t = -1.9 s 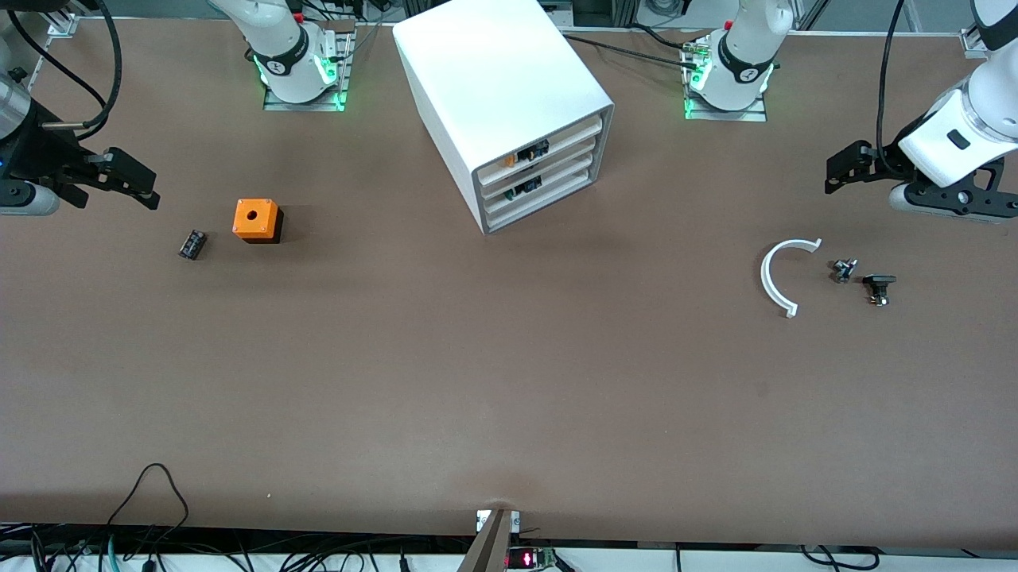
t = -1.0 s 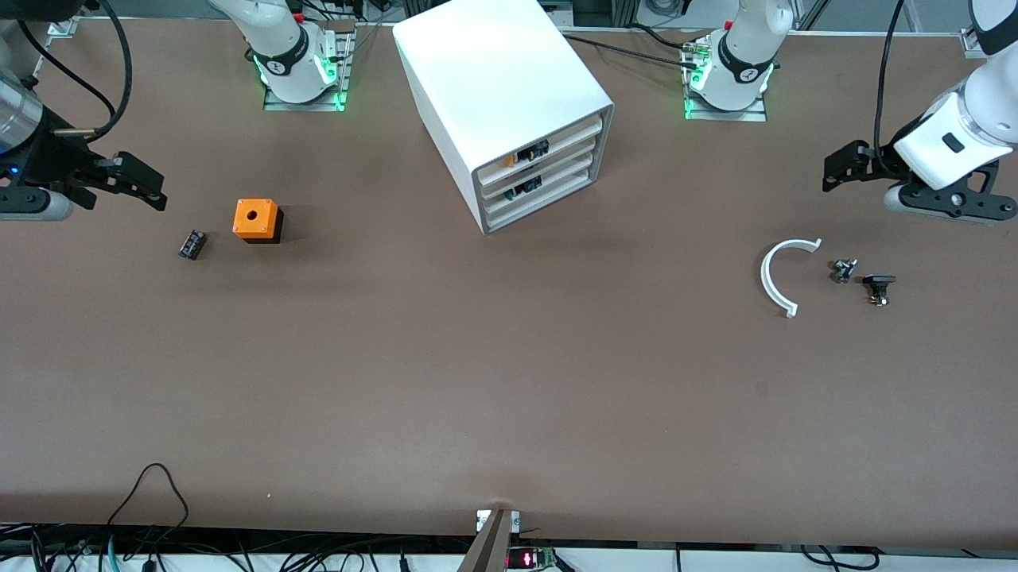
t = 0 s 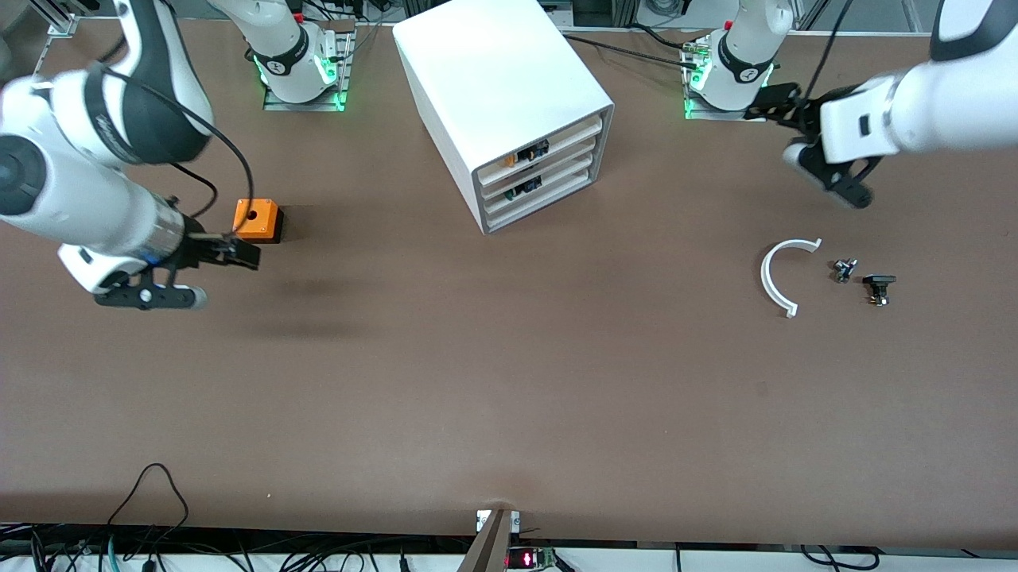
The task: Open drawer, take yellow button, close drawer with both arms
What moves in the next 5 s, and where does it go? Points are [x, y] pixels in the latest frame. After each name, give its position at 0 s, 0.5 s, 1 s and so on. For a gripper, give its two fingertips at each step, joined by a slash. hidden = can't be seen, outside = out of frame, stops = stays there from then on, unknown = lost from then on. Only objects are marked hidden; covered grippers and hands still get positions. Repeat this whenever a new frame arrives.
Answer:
white top drawer: [520, 116] [520, 116] [520, 116] [520, 116] [520, 116] [521, 116] [521, 117] [540, 145] [559, 173] stops
yellow button with black body: [528, 154] [528, 154] [528, 154] [528, 154] [528, 154] [529, 155] [531, 155] [551, 183] [573, 212] stops
robot's left gripper: [747, 114]/[788, 144] [686, 149]/[709, 179] [635, 156]/[648, 184] [583, 144]/[593, 171] [568, 139]/[574, 162] [553, 135]/[555, 145] [554, 136]/[555, 140] [579, 171]/[579, 174] [606, 203]/[606, 207] [611, 199]/[617, 227] [630, 197]/[641, 232]
robot's right gripper: [197, 262]/[251, 264] [262, 280]/[312, 289] [288, 281]/[337, 296] [326, 283]/[372, 303] [347, 287]/[389, 313] [362, 289]/[401, 320] [371, 293]/[407, 328] [408, 286]/[436, 328] [464, 270]/[489, 313] [533, 227]/[560, 269] [567, 194]/[600, 228]

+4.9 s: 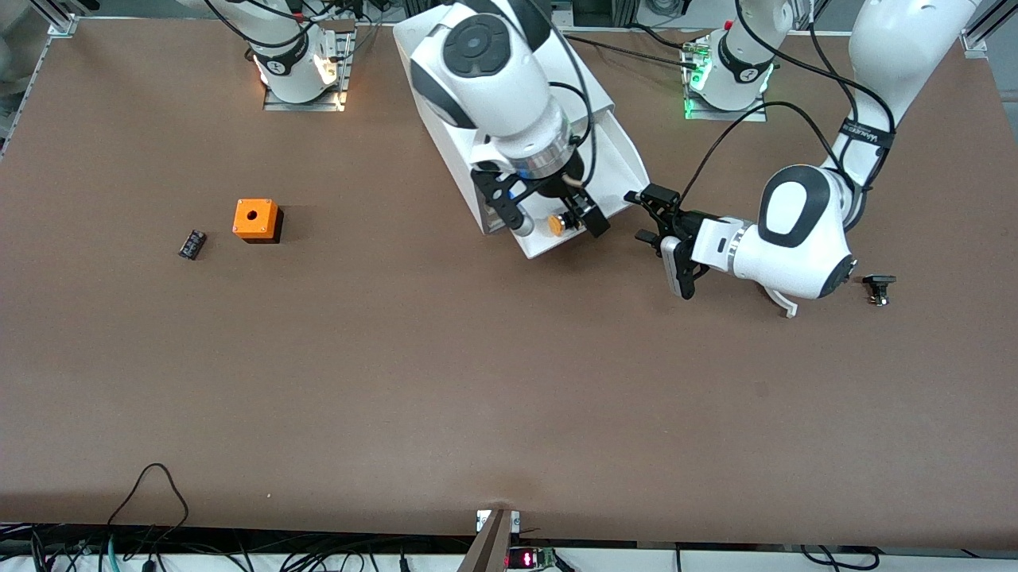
white top drawer: [563, 180] [563, 180] [563, 180] [563, 180] [563, 180] [563, 180] [563, 180] [563, 180] [563, 180] [557, 170] [546, 153]
yellow button with black body: [571, 218] [571, 218] [571, 218] [569, 216] [565, 219] [489, 265] [377, 315] [302, 346] [272, 361] [261, 358] [258, 357]
robot's left gripper: [626, 197]/[636, 232] [638, 202]/[651, 238] [651, 204]/[668, 240] [666, 206]/[689, 241] [713, 220]/[751, 253] [739, 227]/[785, 263] [740, 273]/[789, 305] [673, 298]/[728, 298] [597, 284]/[641, 266] [568, 241]/[612, 225] [553, 216]/[597, 201]
robot's right gripper: [567, 197]/[598, 233] [563, 197]/[595, 229] [561, 204]/[587, 231] [569, 211]/[582, 226] [565, 214]/[579, 229] [496, 257]/[514, 270] [379, 303]/[400, 312] [302, 335]/[322, 339] [266, 351]/[286, 351] [251, 355]/[269, 353] [249, 355]/[268, 352]

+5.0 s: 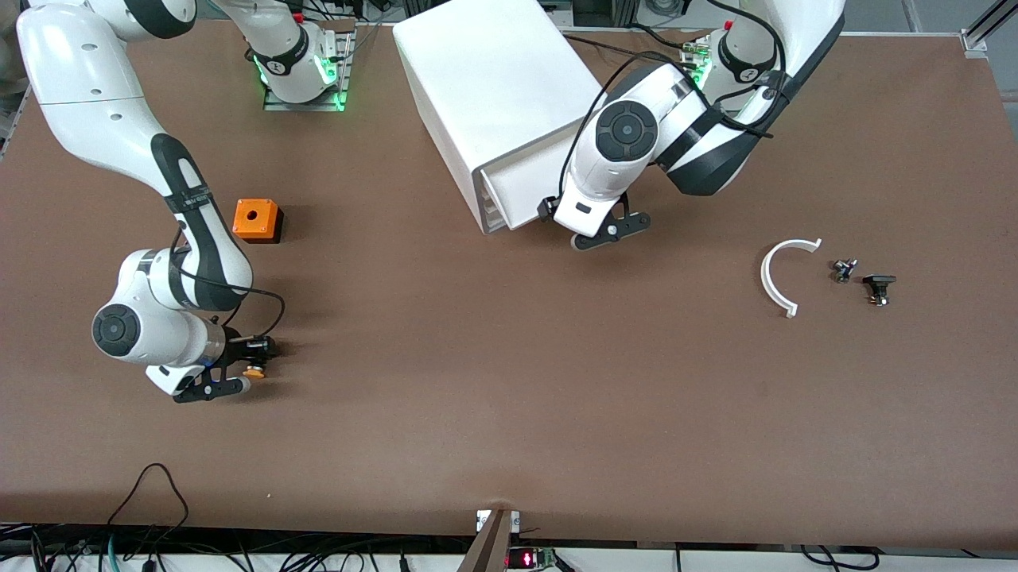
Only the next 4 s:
white top drawer: [546, 153] [532, 133] [525, 122] stops
robot's left gripper: [553, 216]/[597, 201] [540, 194]/[584, 181] [534, 176]/[578, 163] [534, 174]/[577, 161] [531, 167]/[574, 154] [534, 167]/[578, 154] [593, 198]/[642, 185] [720, 225]/[776, 227] [804, 228]/[865, 239]
robot's right gripper: [249, 355]/[268, 352] [216, 364]/[260, 357] [165, 332]/[216, 327] [112, 267]/[173, 262] [71, 208]/[139, 206] [72, 188]/[137, 195] stops

